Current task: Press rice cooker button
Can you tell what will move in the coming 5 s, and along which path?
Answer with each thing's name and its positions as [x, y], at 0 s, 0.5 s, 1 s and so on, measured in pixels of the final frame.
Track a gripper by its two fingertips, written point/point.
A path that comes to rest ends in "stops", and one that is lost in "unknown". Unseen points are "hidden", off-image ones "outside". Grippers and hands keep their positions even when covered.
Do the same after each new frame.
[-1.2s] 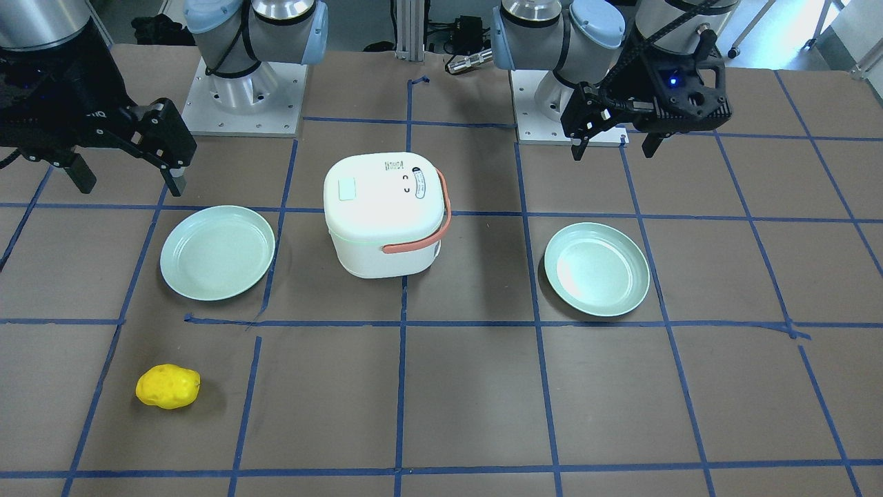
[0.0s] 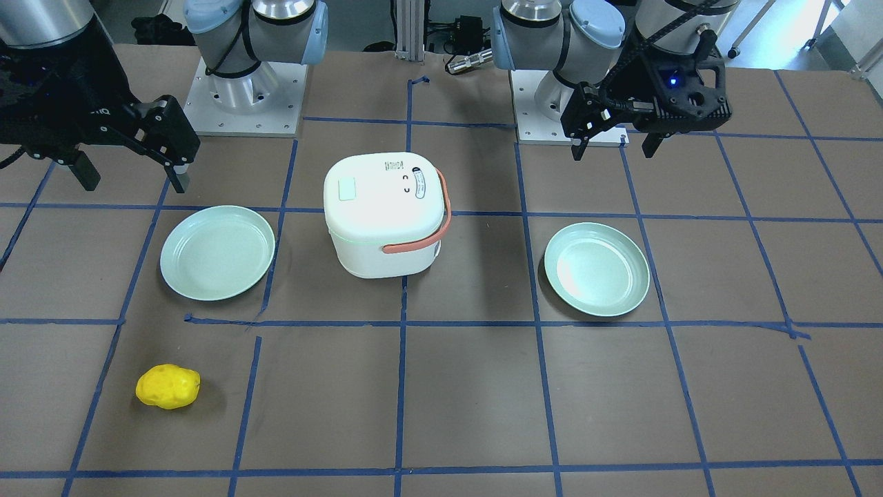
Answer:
robot's right gripper: [180, 188]/[97, 184] [181, 187]/[98, 183] [180, 187]/[99, 183] [178, 189]/[104, 185] [204, 185]/[173, 186] [282, 175]/[282, 175] [333, 173]/[333, 173] [339, 187]/[339, 187] [344, 193]/[344, 193] [335, 191]/[303, 194] [273, 185]/[199, 184]

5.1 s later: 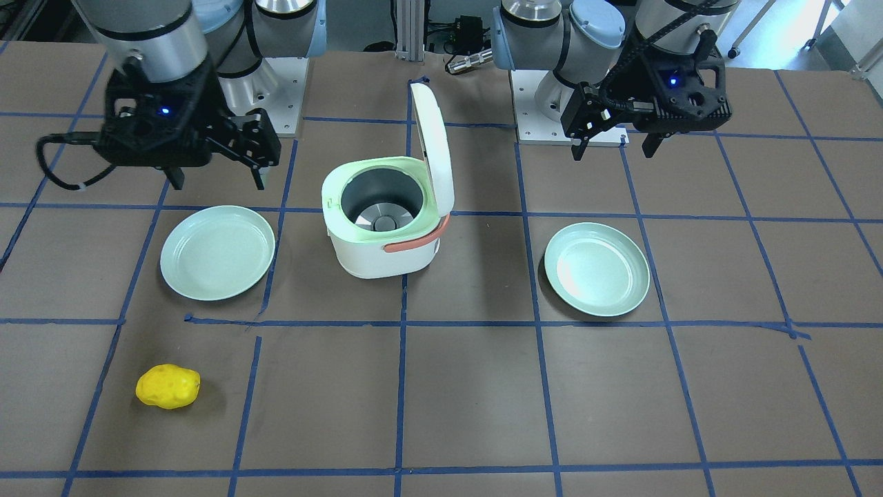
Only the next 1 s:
robot's right gripper: [256, 186]/[181, 184] [200, 184]/[119, 180] [201, 182]/[121, 178]

